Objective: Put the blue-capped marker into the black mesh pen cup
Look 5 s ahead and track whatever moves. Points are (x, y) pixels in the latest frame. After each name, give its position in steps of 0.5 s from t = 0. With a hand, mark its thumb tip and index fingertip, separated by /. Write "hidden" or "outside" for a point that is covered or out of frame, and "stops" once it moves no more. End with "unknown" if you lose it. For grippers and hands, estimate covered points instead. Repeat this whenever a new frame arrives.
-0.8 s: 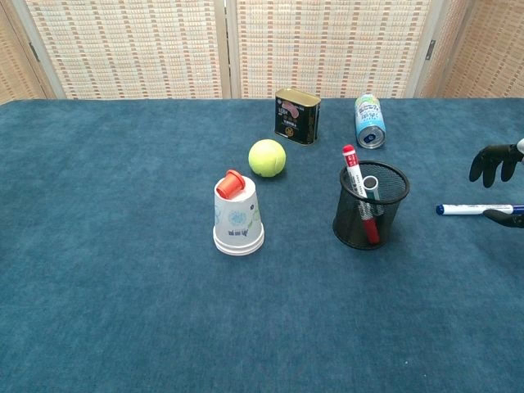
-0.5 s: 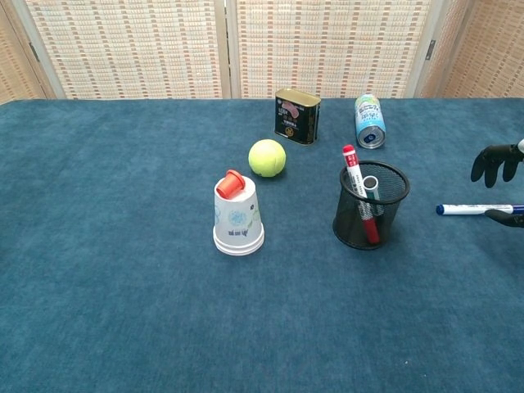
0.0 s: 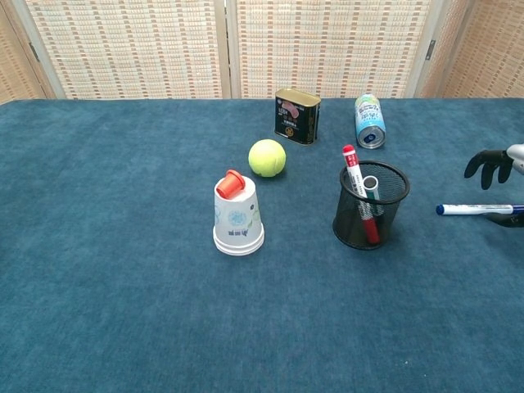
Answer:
blue-capped white marker: (483, 210) (483, 210) (483, 209) (483, 209) (486, 208) (485, 198) (479, 169) (443, 138) (406, 138) (386, 159) (380, 173)
five-fingered robot hand: (486, 216)/(467, 175) (465, 227)/(451, 196) (457, 219)/(449, 201) (454, 216)/(449, 205) (458, 215)/(457, 201) (460, 204)/(464, 188) (454, 171)/(460, 152) (423, 130)/(428, 115) (391, 122)/(394, 111) (371, 142)/(374, 131) (363, 156)/(366, 146)

